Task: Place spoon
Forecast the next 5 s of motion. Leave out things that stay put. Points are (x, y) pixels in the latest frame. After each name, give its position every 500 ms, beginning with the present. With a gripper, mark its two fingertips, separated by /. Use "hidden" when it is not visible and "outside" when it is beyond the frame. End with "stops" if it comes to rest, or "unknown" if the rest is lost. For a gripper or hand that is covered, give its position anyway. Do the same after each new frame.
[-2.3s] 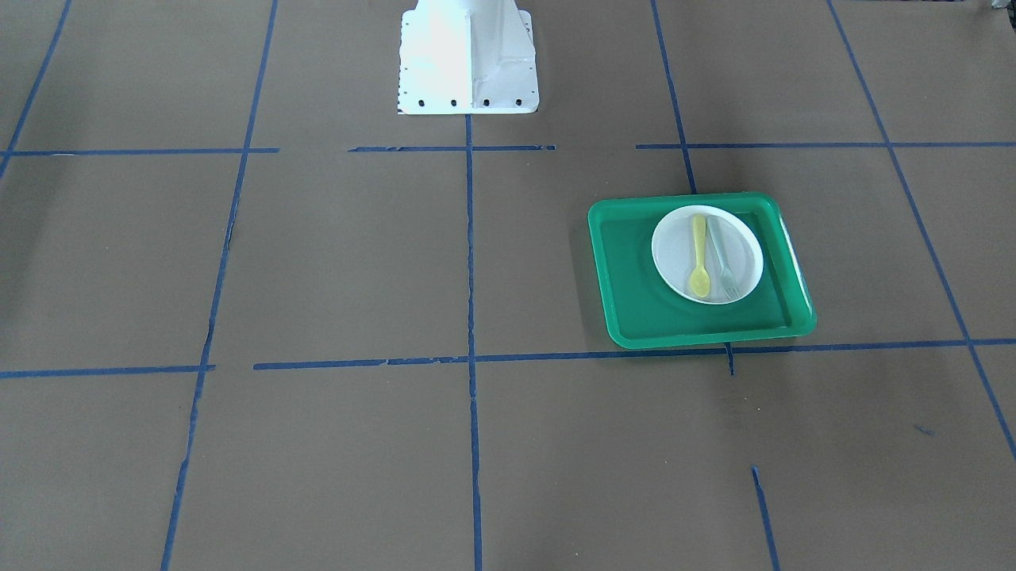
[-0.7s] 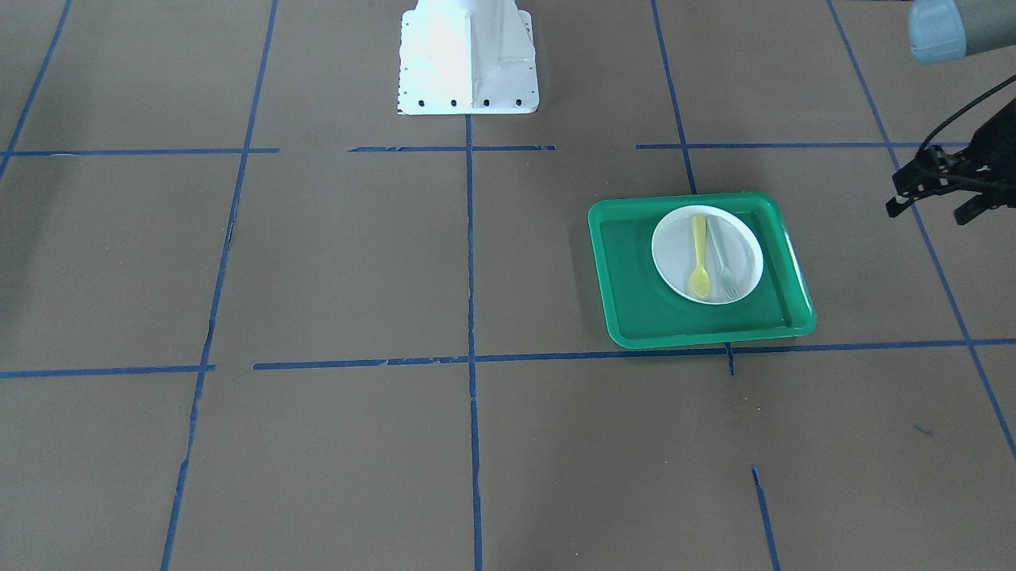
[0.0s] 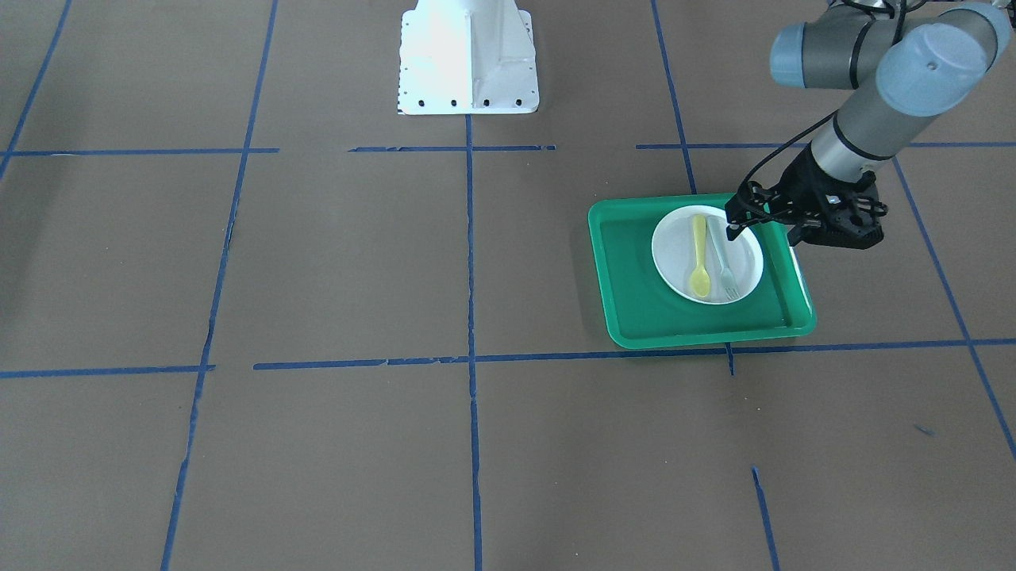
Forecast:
yellow plastic spoon: (700, 259) (700, 259) (700, 259) (700, 259) (700, 259) (700, 259) (698, 257) (696, 255) (684, 251) (671, 246) (658, 248)
robot's left gripper: (790, 244)/(733, 238) (740, 257)/(690, 254) (719, 267)/(677, 264) (711, 268)/(678, 265) (711, 267)/(679, 265) (712, 266)/(681, 264) (706, 266)/(684, 264) (698, 264)/(691, 263) (703, 248)/(694, 247) (694, 239)/(685, 238) (657, 252)/(648, 252)

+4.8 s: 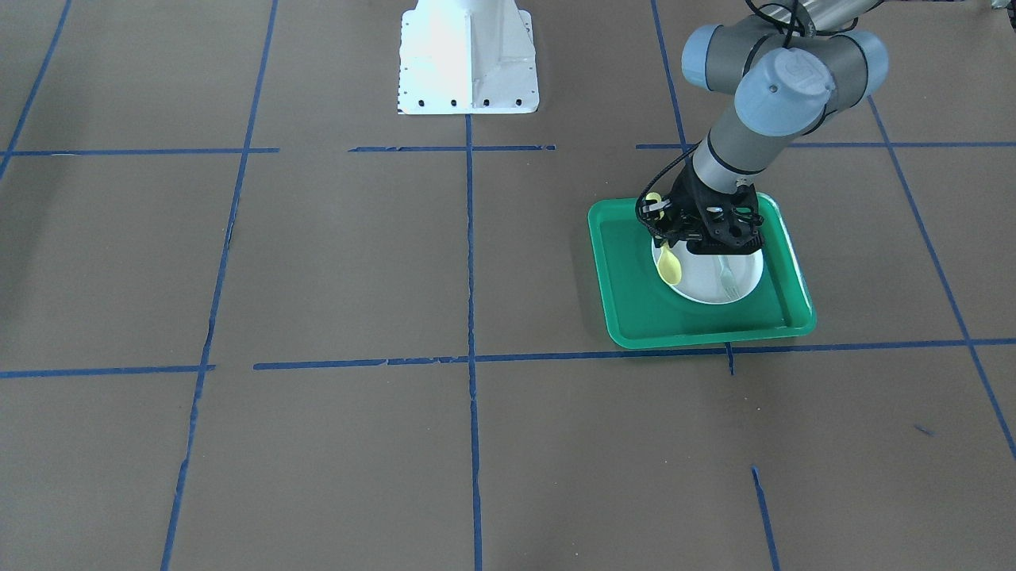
yellow plastic spoon: (664, 243) (650, 256) (642, 264) (637, 268) stops
robot's left gripper: (666, 247)/(657, 247) (650, 262)/(642, 262) (641, 270)/(633, 270) (635, 273)/(627, 273) (641, 272)/(616, 271) (658, 261)/(621, 259) (764, 245)/(700, 241) (915, 254)/(838, 244) outside/(1002, 245) outside outside

